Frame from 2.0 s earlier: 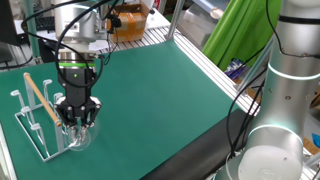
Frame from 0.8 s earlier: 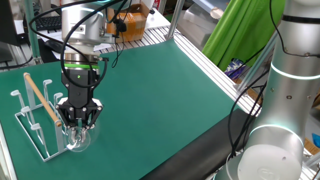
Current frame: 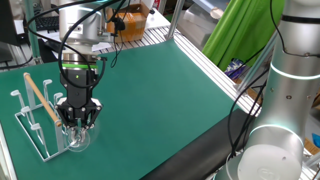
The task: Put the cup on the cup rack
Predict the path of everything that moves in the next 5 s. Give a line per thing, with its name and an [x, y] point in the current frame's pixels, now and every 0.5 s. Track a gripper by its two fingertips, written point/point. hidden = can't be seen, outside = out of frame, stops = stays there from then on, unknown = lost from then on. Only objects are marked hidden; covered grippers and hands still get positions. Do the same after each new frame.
clear wine glass: [80, 136] [80, 136] [81, 136] [81, 136] [81, 136] [81, 136] [78, 132] [74, 126] [71, 121] [67, 116] [67, 115]
gripper: [78, 142]/[81, 142] [78, 142]/[81, 142] [78, 142]/[81, 142] [77, 142]/[81, 142] [77, 142]/[81, 142] [77, 142]/[81, 142] [74, 137]/[77, 137] [68, 127]/[71, 127] [67, 125]/[70, 125] [63, 122]/[66, 122] [64, 121]/[67, 121]

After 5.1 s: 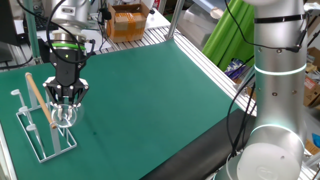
clear wine glass: [66, 115] [65, 114] [64, 113] [64, 112] [68, 117] [70, 119] [72, 119] [73, 116] [74, 114] stops
gripper: [64, 121]/[67, 121] [63, 118]/[66, 118] [63, 120]/[66, 120] [62, 119]/[65, 119] [61, 119]/[65, 119] [56, 118]/[70, 118] [56, 107]/[70, 106] [56, 100]/[77, 98] [61, 102]/[75, 100] [68, 95]/[81, 93] [72, 89]/[85, 87]

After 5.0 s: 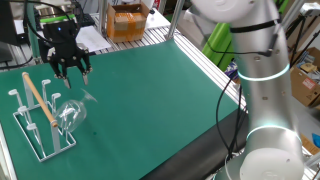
gripper: [74, 89]/[87, 87] [77, 84]/[92, 80] [82, 80]/[99, 75] [87, 81]/[105, 76] [91, 80]/[108, 76] [93, 79]/[109, 74] [99, 80]/[114, 76] stops

